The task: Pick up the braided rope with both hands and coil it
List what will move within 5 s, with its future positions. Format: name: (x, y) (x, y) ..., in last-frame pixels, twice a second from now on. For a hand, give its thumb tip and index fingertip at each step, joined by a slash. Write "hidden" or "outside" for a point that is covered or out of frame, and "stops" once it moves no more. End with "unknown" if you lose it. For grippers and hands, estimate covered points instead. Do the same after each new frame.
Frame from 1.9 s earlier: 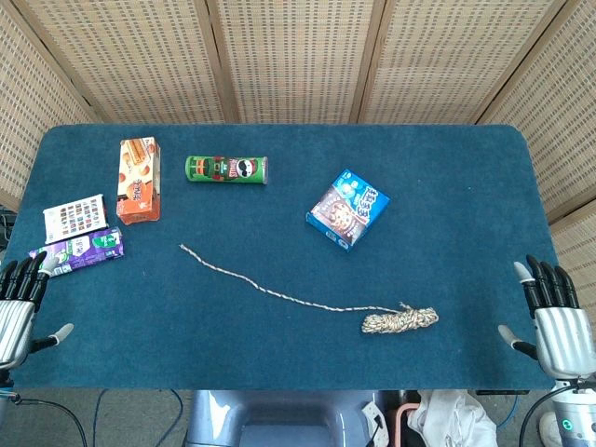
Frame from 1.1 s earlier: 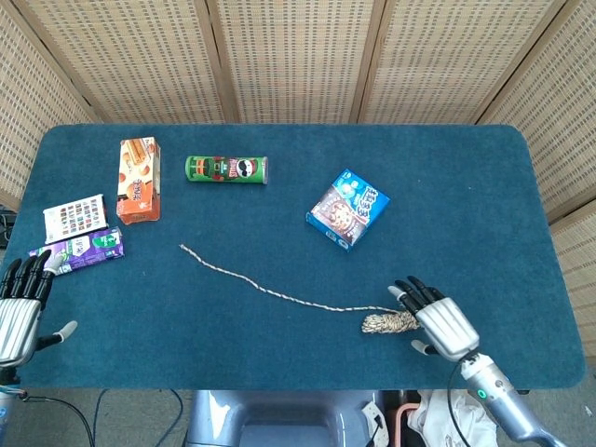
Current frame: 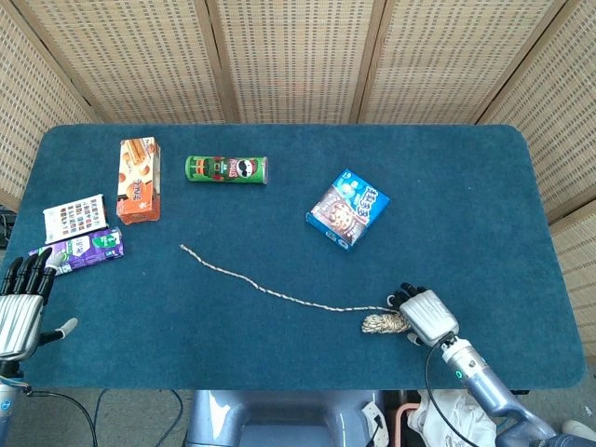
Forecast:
braided rope: (376, 318) (375, 319) (368, 315) (364, 311) (366, 308) stops
left robot hand: (76, 319)/(63, 253) (82, 314)/(74, 250) (118, 287)/(125, 233) (160, 267)/(175, 228) (192, 262)/(203, 237) (196, 264)/(204, 249) (201, 260)/(208, 250) (200, 260)/(207, 251) (198, 262)/(203, 255) stops
right robot hand: (409, 336)/(389, 301) (407, 332)/(394, 305) (399, 328)/(391, 302) (396, 324)/(390, 299) (399, 322)/(392, 297) stops

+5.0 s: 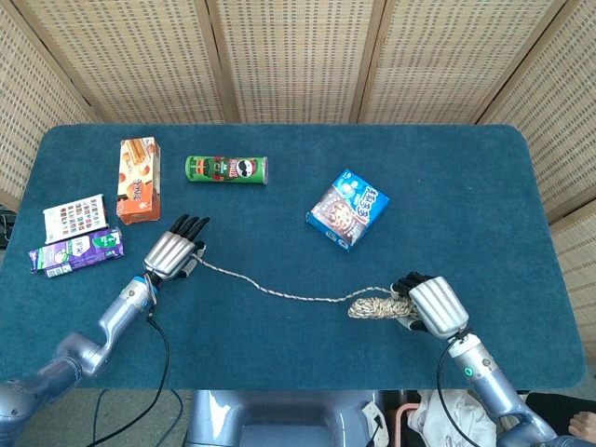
braided rope: (366, 305) (366, 304) (361, 300) (342, 276) (314, 247) (282, 232) (267, 240) (258, 252) (249, 264) (245, 260) (253, 233)
left robot hand: (197, 261)/(200, 255) (194, 260)/(197, 255) (173, 243)/(176, 238) (157, 254)/(161, 249) (166, 269)/(171, 265) (193, 278)/(198, 273) (225, 262)/(230, 258) (243, 209)/(248, 204) (249, 160)/(252, 155) (209, 154)/(212, 149) (181, 192)/(184, 186)
right robot hand: (398, 318)/(392, 295) (399, 318)/(393, 295) (395, 317)/(390, 291) (370, 292)/(368, 264) (338, 259)/(337, 231) (301, 241)/(298, 213) (283, 248)/(278, 222) (273, 262)/(265, 237) (263, 278)/(253, 252) (260, 275)/(254, 249) (269, 250)/(268, 222)

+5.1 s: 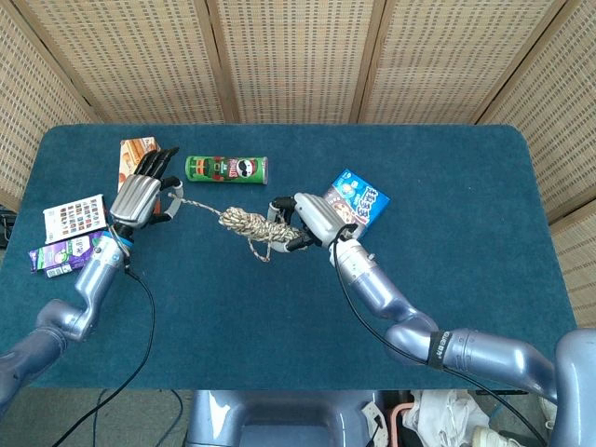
braided rope: (255, 226) (270, 203) (281, 191) (284, 194) (272, 212) (259, 232) (247, 244) (246, 232) (254, 215) (259, 206) (262, 206)
left robot hand: (177, 201)/(180, 196) (169, 235)/(171, 230) (173, 252)/(177, 248) (188, 270)/(193, 265) (225, 256)/(229, 251) (260, 221)/(264, 215) (253, 189)/(256, 183) (226, 189)/(229, 184) (201, 209)/(204, 204) (189, 220)/(192, 215) (186, 221)/(187, 207)
right robot hand: (271, 244)/(271, 216) (288, 223)/(291, 195) (296, 209)/(304, 184) (299, 210)/(306, 185) (286, 226)/(290, 200) (273, 245)/(271, 217) (260, 258)/(258, 231) (257, 248)/(259, 221) (263, 232)/(267, 204) (269, 222)/(275, 197) (273, 221)/(278, 197)

